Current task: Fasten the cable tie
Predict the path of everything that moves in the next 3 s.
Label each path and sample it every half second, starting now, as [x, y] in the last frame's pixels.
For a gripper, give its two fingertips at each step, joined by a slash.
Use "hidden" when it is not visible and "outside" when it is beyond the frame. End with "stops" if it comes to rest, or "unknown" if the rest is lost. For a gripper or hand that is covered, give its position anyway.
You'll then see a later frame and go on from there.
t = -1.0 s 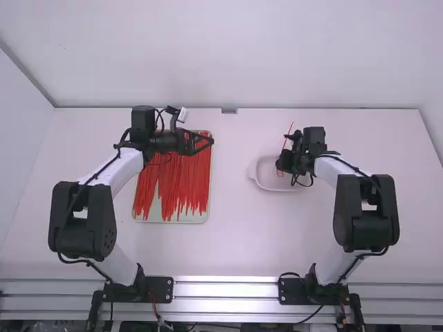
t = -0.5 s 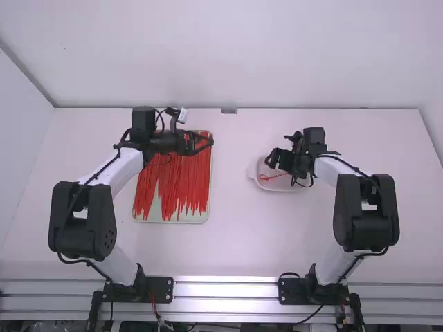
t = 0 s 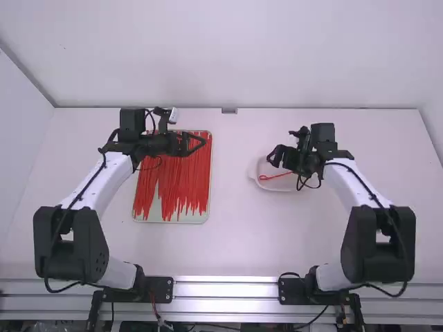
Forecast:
robot's left gripper: [190, 139]/[205, 141] [184, 136]/[199, 142] [172, 150]/[186, 155] [158, 178]/[164, 179] [151, 199]/[151, 199] [148, 196]/[148, 196] [144, 190]/[144, 190]
robot's right gripper: [268, 157]/[290, 165] [280, 153]/[301, 157] [298, 156]/[315, 156] [309, 184]/[316, 184] [309, 204]/[309, 204] [313, 194]/[313, 194] [318, 190]/[318, 190]

